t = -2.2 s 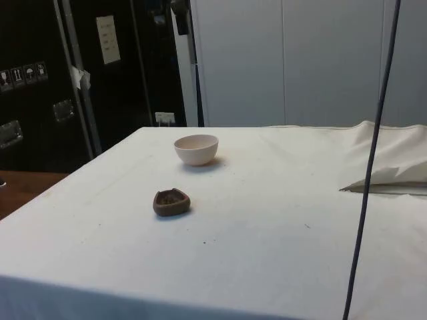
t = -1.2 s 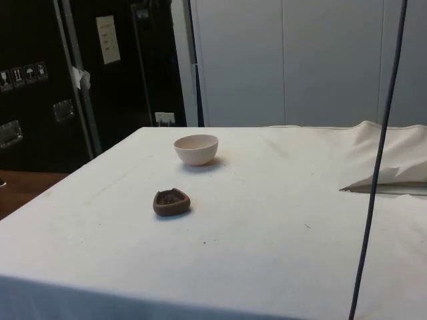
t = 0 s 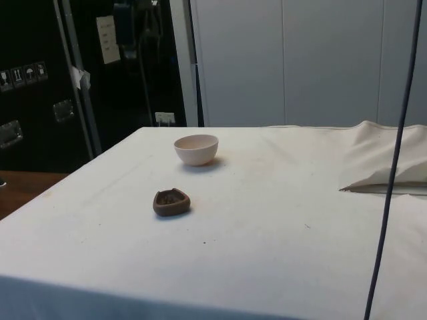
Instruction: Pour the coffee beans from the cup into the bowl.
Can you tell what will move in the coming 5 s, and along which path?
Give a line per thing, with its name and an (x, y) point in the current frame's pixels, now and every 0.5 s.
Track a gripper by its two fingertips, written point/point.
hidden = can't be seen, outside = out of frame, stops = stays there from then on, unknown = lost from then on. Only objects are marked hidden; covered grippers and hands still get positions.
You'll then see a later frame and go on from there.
black two-finger gripper: (133, 74)/(155, 67) (136, 103)/(155, 94) (141, 130)/(157, 118) (149, 155)/(160, 141) (158, 176)/(166, 160) (162, 192)/(168, 172) (165, 205)/(170, 184) (167, 215)/(171, 192) (169, 223)/(172, 198) (171, 228)/(173, 203) (171, 229)/(174, 203)

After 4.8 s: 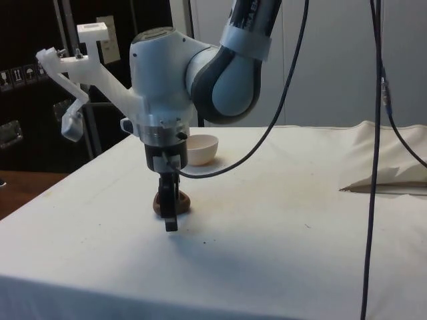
small brown cup: (171, 203) (171, 203) (172, 203) (172, 203) (171, 205) (169, 197) (170, 180) (171, 163) (169, 147) (165, 132) (163, 120)
black two-finger gripper: (171, 229)/(174, 204) (171, 227)/(173, 203) (171, 226)/(173, 203) (171, 226)/(173, 204) (170, 221)/(171, 205) (169, 208)/(170, 196) (170, 191)/(171, 180) (171, 174)/(171, 164) (169, 158)/(169, 149) (165, 143)/(166, 134) (163, 131)/(164, 123)

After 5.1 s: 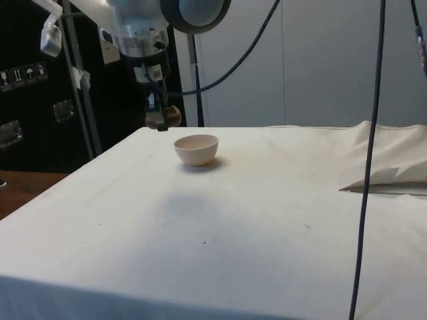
small brown cup: (163, 118) (157, 114) (155, 112) (157, 113) (162, 121) (169, 128) (175, 130) (177, 131) (179, 130) (182, 126) (182, 125)
black two-finger gripper: (162, 129)/(164, 121) (154, 124)/(159, 117) (152, 122)/(159, 115) (152, 123)/(161, 115) (157, 130)/(166, 123) (164, 136)/(173, 128) (170, 137)/(179, 130) (170, 138)/(181, 131) (171, 135)/(184, 130) (174, 130)/(187, 127) (173, 128)/(187, 126)

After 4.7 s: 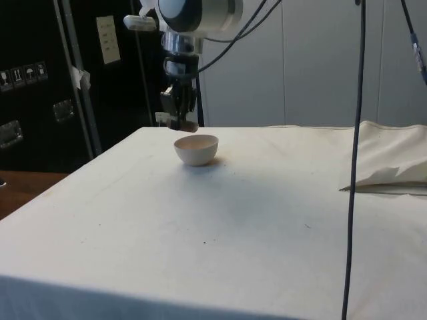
small brown cup: (182, 125) (181, 126) (181, 125) (180, 124) (180, 122) (181, 122) (183, 120) (185, 117) (185, 113) (184, 108) (183, 107)
black two-finger gripper: (174, 129)/(187, 126) (173, 128)/(187, 127) (172, 125)/(186, 125) (172, 121)/(185, 124) (172, 118)/(185, 122) (173, 115)/(187, 120) (175, 112)/(189, 118) (177, 107)/(190, 115) (178, 102)/(189, 110) (178, 95)/(188, 106) (177, 93)/(188, 104)

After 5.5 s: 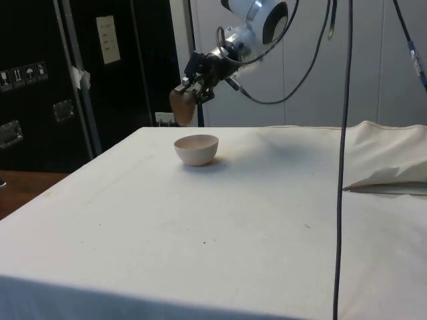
small brown cup: (183, 106) (184, 103) (185, 100) (187, 99) (190, 103) (192, 102) (193, 99) (195, 98) (197, 98) stops
black two-finger gripper: (177, 91)/(187, 103) (179, 87)/(189, 100) (180, 83)/(190, 97) (183, 83)/(192, 96) (186, 86)/(195, 99) (188, 86)/(197, 98) (190, 84)/(197, 96) (192, 83)/(199, 95) (193, 85)/(200, 96) (195, 86)/(201, 97) (197, 88)/(202, 98)

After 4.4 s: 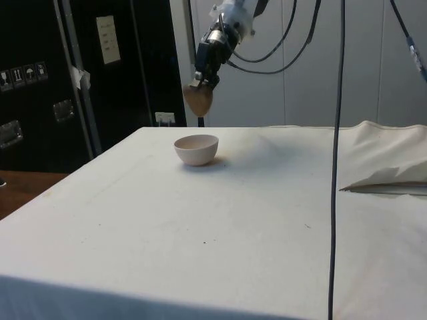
small brown cup: (198, 99) (200, 99) (201, 99) (203, 97) (205, 92) (208, 89) (207, 90) (203, 91) (195, 92) (186, 89) (177, 80)
black two-finger gripper: (195, 86)/(201, 97) (197, 88)/(202, 98) (199, 90)/(203, 99) (202, 88)/(205, 97) (204, 84)/(206, 93) (208, 82)/(208, 91) (207, 84)/(207, 91) (203, 87)/(203, 93) (195, 89)/(196, 94) (185, 87)/(186, 91) (175, 78)/(177, 82)

